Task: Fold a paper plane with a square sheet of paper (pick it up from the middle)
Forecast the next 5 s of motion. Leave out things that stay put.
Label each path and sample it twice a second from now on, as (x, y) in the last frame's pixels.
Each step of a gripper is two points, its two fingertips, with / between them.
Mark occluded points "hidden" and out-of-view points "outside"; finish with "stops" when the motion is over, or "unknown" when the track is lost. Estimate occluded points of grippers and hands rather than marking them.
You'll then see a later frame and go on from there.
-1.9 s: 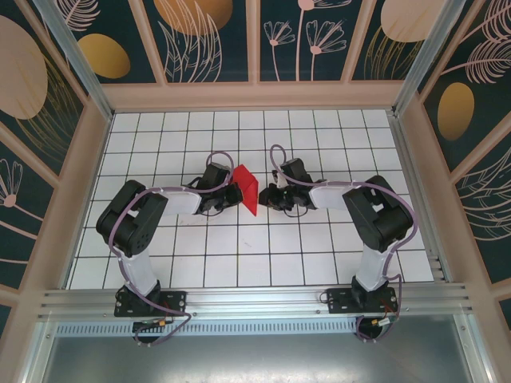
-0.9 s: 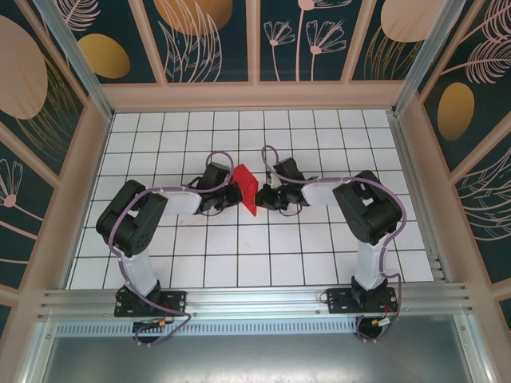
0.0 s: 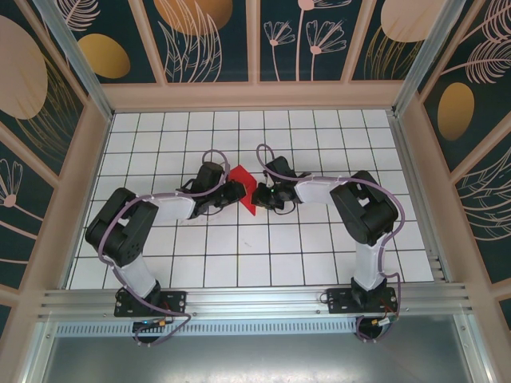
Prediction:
robot's right gripper: (253, 203)/(257, 204) (253, 203)/(257, 204) (253, 203)/(257, 204) (253, 195)/(257, 197) (250, 207)/(250, 207) (250, 211)/(251, 211) (256, 204)/(257, 204) (252, 192)/(252, 192) (253, 190)/(253, 190) (252, 184)/(253, 184) (252, 180)/(252, 181)

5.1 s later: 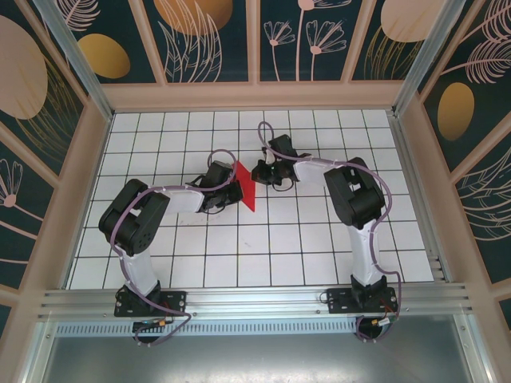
red folded paper: (245, 184) (245, 184) (245, 184) (245, 184) (245, 184) (245, 184) (245, 184) (247, 184) (263, 181) stops
robot's left gripper: (238, 194)/(239, 194) (238, 194)/(239, 194) (238, 194)/(239, 194) (238, 194)/(239, 194) (238, 194)/(239, 194) (238, 194)/(239, 194) (238, 194)/(238, 194) (232, 194)/(237, 193) (235, 189)/(244, 187) (241, 194)/(255, 197) (235, 191)/(257, 199)
robot's right gripper: (253, 179)/(253, 179) (256, 177)/(257, 177) (250, 174)/(250, 175) (251, 179)/(252, 179) (255, 169)/(260, 171) (254, 176)/(259, 178) (251, 182)/(255, 184) (255, 185)/(256, 186) (274, 178)/(274, 178) (277, 183)/(277, 183) (274, 186)/(274, 187)

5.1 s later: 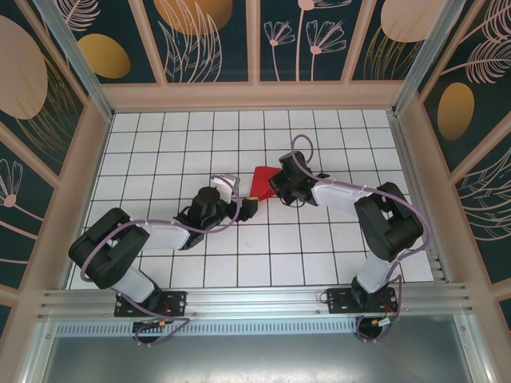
red folded paper: (264, 183) (261, 183) (257, 183) (254, 184) (252, 184) (256, 189) (267, 196) (271, 197) (270, 195) stops
robot's left gripper: (236, 190)/(256, 199) (244, 189)/(257, 198) (246, 195)/(256, 203) (246, 197)/(254, 203) (246, 197)/(251, 200) (246, 203)/(250, 206) (252, 205)/(255, 208) (254, 203)/(257, 207) (254, 200)/(260, 207) (248, 199)/(257, 206) (245, 199)/(256, 207)
robot's right gripper: (272, 186)/(273, 187) (269, 183)/(270, 184) (265, 189)/(266, 190) (261, 191)/(262, 191) (259, 187)/(261, 191) (271, 178)/(279, 189) (272, 176)/(282, 187) (275, 177)/(283, 187) (277, 184)/(278, 185) stops

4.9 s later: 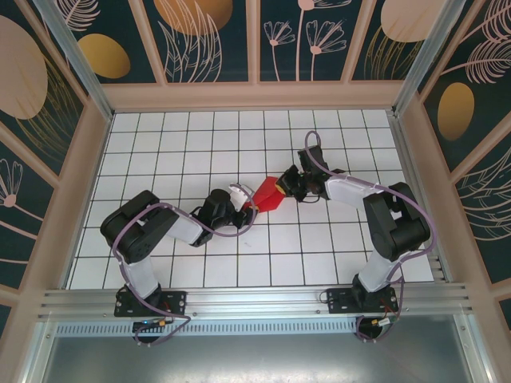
robot's left gripper: (246, 199)/(256, 208) (247, 198)/(255, 205) (249, 199)/(258, 207) (251, 200)/(258, 206) (253, 204)/(258, 207) (255, 208)/(258, 208) (255, 207)/(258, 207) (256, 206)/(259, 206) (250, 205)/(258, 204) (247, 196)/(253, 195) (249, 200)/(253, 199)
robot's right gripper: (277, 186)/(278, 187) (277, 187)/(278, 188) (276, 187)/(277, 188) (276, 188)/(278, 189) (272, 183)/(279, 191) (272, 184)/(281, 190) (265, 193)/(274, 198) (260, 194)/(270, 199) stops

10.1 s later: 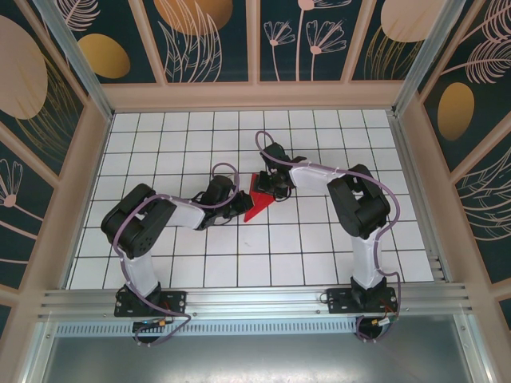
robot's right gripper: (258, 192)/(270, 195) (257, 189)/(269, 192) (260, 177)/(264, 178) (258, 195)/(259, 195) (256, 195)/(257, 195) (256, 196)/(257, 197) (257, 196)/(257, 196) (258, 192)/(258, 192) (269, 182)/(269, 183) (257, 185)/(258, 185) (261, 185)/(262, 185)

